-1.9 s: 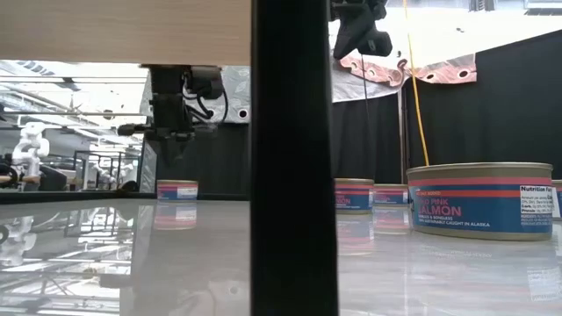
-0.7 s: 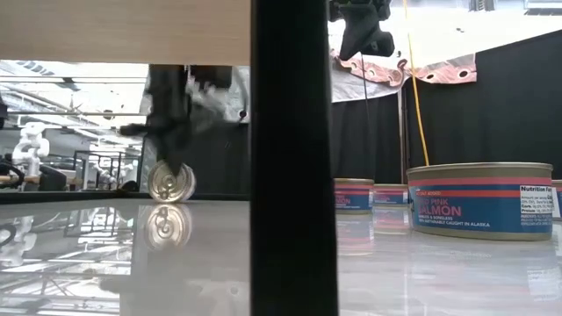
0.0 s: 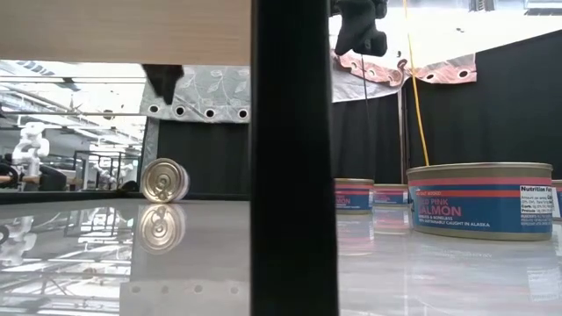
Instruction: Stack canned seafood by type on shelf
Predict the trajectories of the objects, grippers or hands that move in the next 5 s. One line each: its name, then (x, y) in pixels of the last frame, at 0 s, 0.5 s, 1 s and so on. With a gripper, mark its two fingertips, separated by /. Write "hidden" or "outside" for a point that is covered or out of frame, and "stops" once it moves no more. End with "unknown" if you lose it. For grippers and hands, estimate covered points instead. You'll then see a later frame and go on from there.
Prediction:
left gripper: (168, 105)/(170, 103) (165, 143)/(176, 144) (163, 159)/(172, 160) (160, 175)/(169, 175) outside outside outside outside outside outside outside
right gripper: (336, 54)/(341, 55) (334, 41)/(338, 42) (334, 33)/(339, 34) (335, 25)/(340, 26) outside outside outside outside outside outside outside

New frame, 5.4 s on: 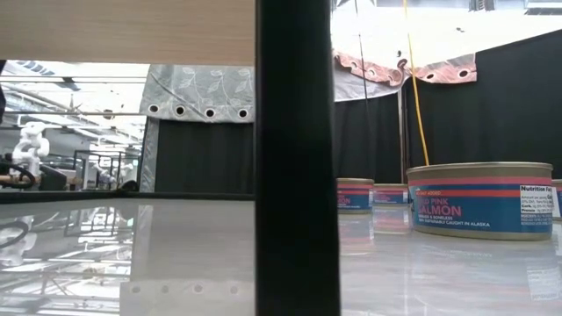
right gripper: outside outside outside outside outside outside outside (525, 173)/(535, 173) (510, 185)/(520, 185) (496, 197)/(505, 197) (487, 202)/(496, 202)

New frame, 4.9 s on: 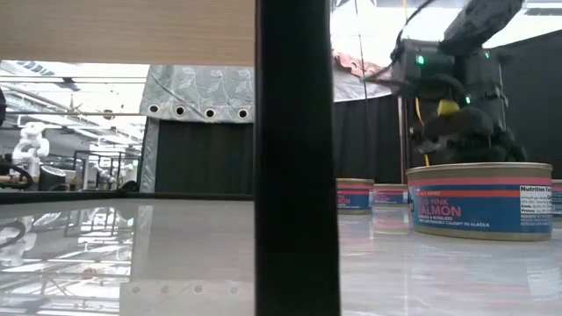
blue and pink salmon can: (551, 200) (550, 196) (544, 181) (541, 183) (541, 183) (541, 183) (541, 184) (535, 178) (490, 108) hidden hidden
right gripper: (484, 207)/(493, 207) (496, 189)/(506, 189) (490, 197)/(499, 197) (486, 196)/(500, 195) (509, 147)/(539, 140) (521, 134)/(560, 127) (515, 167)/(560, 164) (508, 168)/(560, 170) (465, 96)/(520, 96) outside outside

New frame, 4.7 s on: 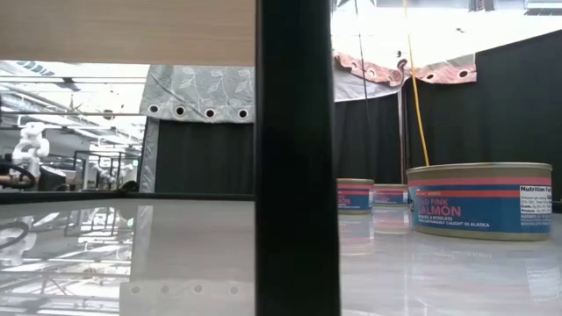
right gripper: outside outside outside outside outside outside outside (388, 88)/(394, 89) (396, 145)/(401, 146) (405, 180)/(411, 180) (409, 185)/(414, 185)

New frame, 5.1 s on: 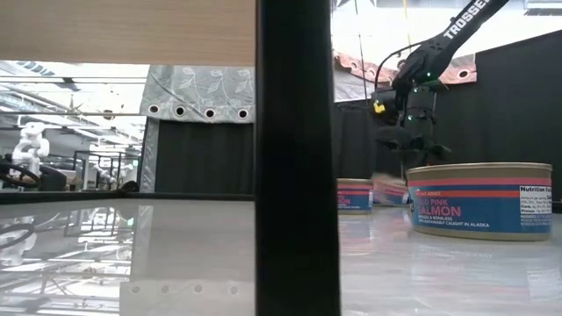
blue and pink salmon can: (393, 190) (399, 187) (403, 185) (404, 185) (403, 186) (403, 184) (406, 180) hidden hidden hidden hidden
right gripper: (409, 186)/(414, 186) (429, 162)/(438, 163) (416, 151)/(433, 152) (393, 153)/(420, 154) (389, 164)/(416, 166) (389, 171)/(412, 175) (395, 167)/(416, 172) outside outside outside outside

